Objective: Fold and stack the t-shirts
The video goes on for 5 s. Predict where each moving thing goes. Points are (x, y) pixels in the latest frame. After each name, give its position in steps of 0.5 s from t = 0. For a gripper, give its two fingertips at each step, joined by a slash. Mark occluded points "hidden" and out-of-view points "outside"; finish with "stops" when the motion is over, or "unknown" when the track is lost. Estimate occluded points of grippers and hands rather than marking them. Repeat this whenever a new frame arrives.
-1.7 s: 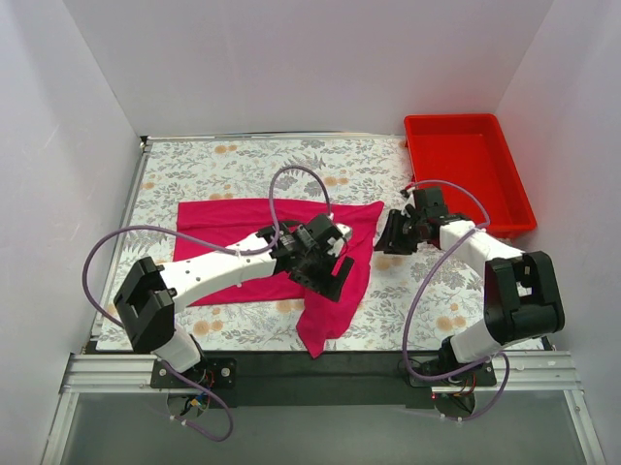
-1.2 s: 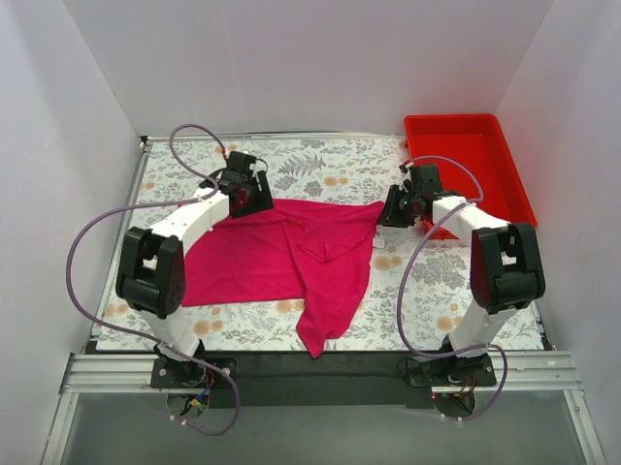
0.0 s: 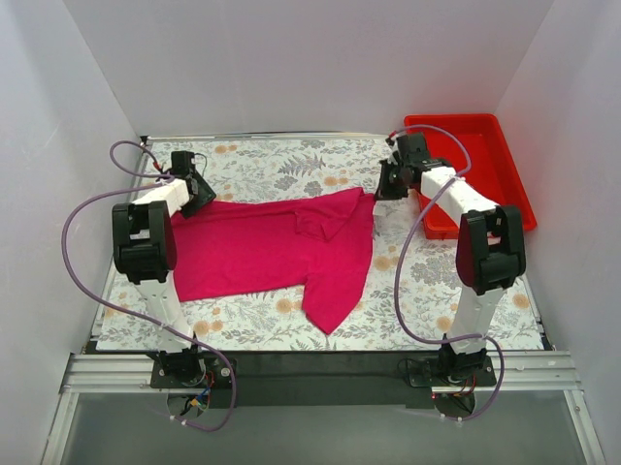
robot's left gripper: (193, 214)/(208, 202) (192, 217)/(207, 204) (193, 218)/(209, 205) (194, 218)/(209, 205) (193, 218)/(208, 205) (196, 219)/(211, 206) (196, 219)/(212, 206) (196, 219)/(212, 206) (195, 217)/(211, 204) (195, 209)/(214, 192) (186, 226)/(208, 205)
robot's right gripper: (375, 199)/(376, 199) (316, 228)/(319, 227) (344, 232)/(363, 224) (351, 243)/(365, 238) (367, 241)/(368, 241) (389, 243)/(396, 245) (369, 212)/(373, 213) (359, 209)/(362, 210) (368, 184)/(371, 184) (374, 185)/(383, 186) (344, 254)/(354, 251)

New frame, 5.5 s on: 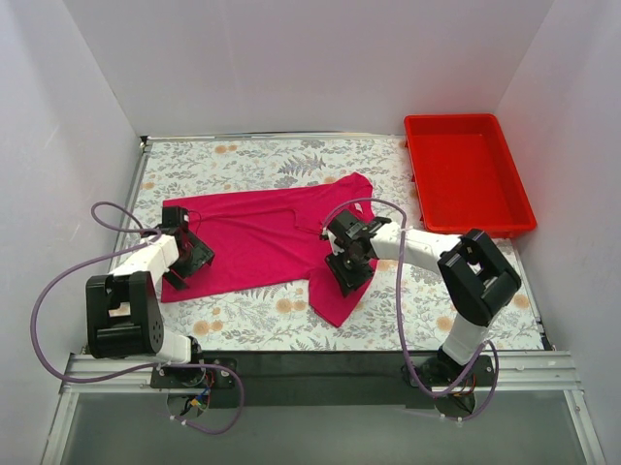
robot's left gripper: (187, 286)/(207, 265) (183, 289)/(203, 267) (176, 264)/(200, 241) (187, 279)/(210, 257) (192, 279)/(215, 258) (193, 279)/(216, 258) (194, 279)/(216, 258) (193, 272)/(216, 251) (184, 219)/(203, 197) stops
robot's right gripper: (345, 294)/(354, 289) (361, 304)/(372, 298) (330, 215)/(342, 211) (327, 225)/(338, 221) (324, 224)/(335, 221) (332, 227)/(335, 226) (357, 230)/(360, 229) (358, 238)/(370, 237) (375, 173)/(387, 178) (358, 172)/(368, 178) (354, 176)/(359, 179)

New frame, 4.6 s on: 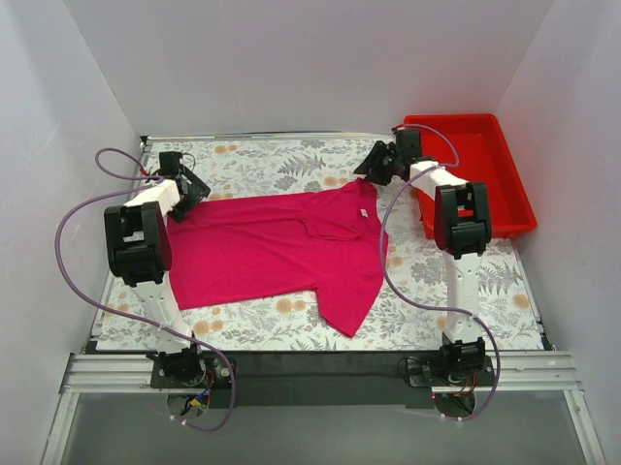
magenta t-shirt: (283, 249) (283, 248) (282, 247) (283, 241) (287, 234) (287, 234) (287, 234) (287, 234) (287, 234) (287, 233) (288, 228)
robot's left gripper: (186, 216)/(204, 197) (185, 215)/(202, 195) (184, 213)/(201, 194) (195, 200)/(210, 180) (192, 202)/(209, 179) (178, 263)/(195, 237) (177, 292)/(189, 268) (181, 279)/(183, 274) stops
robot's right gripper: (355, 172)/(364, 178) (353, 176)/(357, 179) (364, 180)/(365, 180) (376, 174)/(376, 174) (378, 158)/(388, 163) (375, 208)/(389, 210) (387, 243)/(401, 244) (380, 253)/(394, 253) (379, 263)/(391, 265) (376, 264)/(384, 265) (384, 269)/(384, 270)

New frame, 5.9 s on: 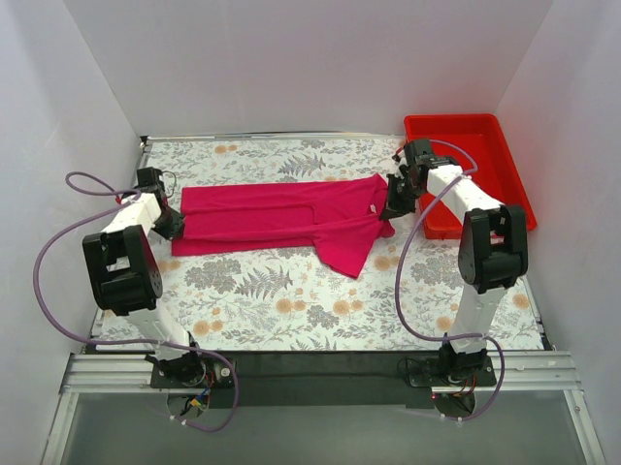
robot's left gripper: (179, 237)/(181, 235) (184, 230)/(186, 228) (179, 232)/(192, 216) (204, 231)/(226, 214) (218, 255)/(242, 240) (221, 260)/(245, 245) (222, 264)/(246, 250) (223, 263)/(248, 250) (223, 264)/(248, 251) (224, 263)/(248, 250) (259, 221)/(290, 216)
robot's right gripper: (381, 219)/(382, 219) (385, 221)/(386, 221) (382, 221)/(391, 223) (345, 237)/(358, 231) (343, 278)/(351, 270) (349, 251)/(349, 250) (347, 197)/(348, 196) (347, 178)/(347, 177) (344, 176)/(345, 175) (339, 181)/(350, 172) (368, 193)/(393, 189)

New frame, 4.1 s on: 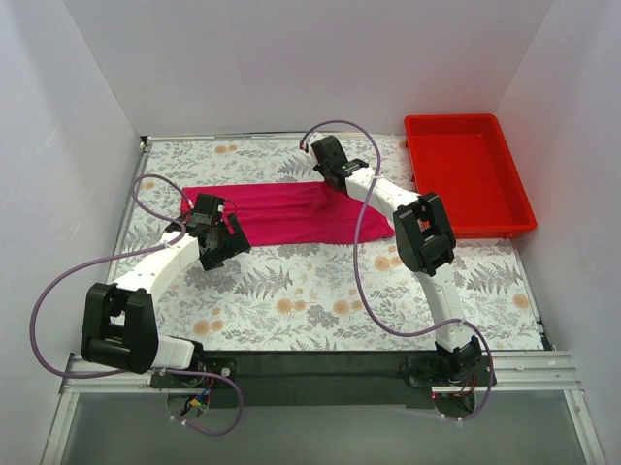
robot's left gripper: (223, 264)/(248, 251) (226, 261)/(250, 248) (270, 211)/(302, 210) (304, 197)/(332, 206) (293, 189)/(319, 196) (259, 178)/(286, 173) (196, 230)/(216, 215) (186, 240)/(202, 226) (181, 240)/(196, 226) (180, 251)/(199, 233) (189, 238)/(211, 221)
robot's right gripper: (345, 175)/(347, 174) (340, 186)/(351, 178) (369, 198)/(396, 194) (376, 221)/(404, 218) (377, 222)/(405, 219) (377, 230)/(400, 228) (382, 235)/(397, 235) (382, 233)/(395, 233) (391, 230)/(394, 230) (397, 237)/(405, 237) (374, 219)/(387, 219)

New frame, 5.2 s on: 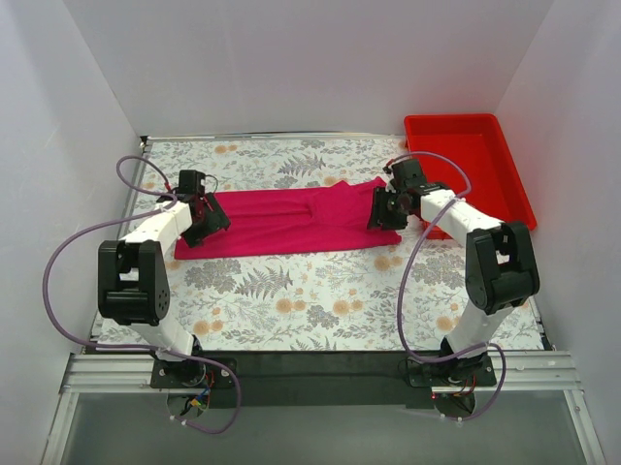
magenta t-shirt: (290, 220) (291, 219) (298, 220) (296, 221) (290, 223) (285, 225) (303, 232) (310, 235) stops
robot's left gripper: (203, 243)/(224, 229) (209, 257)/(228, 243) (256, 285)/(274, 268) (239, 260)/(263, 243) (219, 239)/(238, 230) (221, 246)/(240, 236) (254, 278)/(271, 264) (229, 283)/(251, 266) (220, 306)/(241, 290) (225, 303)/(245, 289) (235, 298)/(239, 295)
robot's right gripper: (369, 227)/(381, 228) (370, 227)/(382, 228) (369, 190)/(382, 188) (364, 199)/(378, 197) (347, 209)/(356, 210) (348, 206)/(357, 208) (369, 188)/(378, 190) (340, 228)/(352, 225) (289, 323)/(300, 306) (289, 333)/(298, 316) (295, 325)/(296, 322)

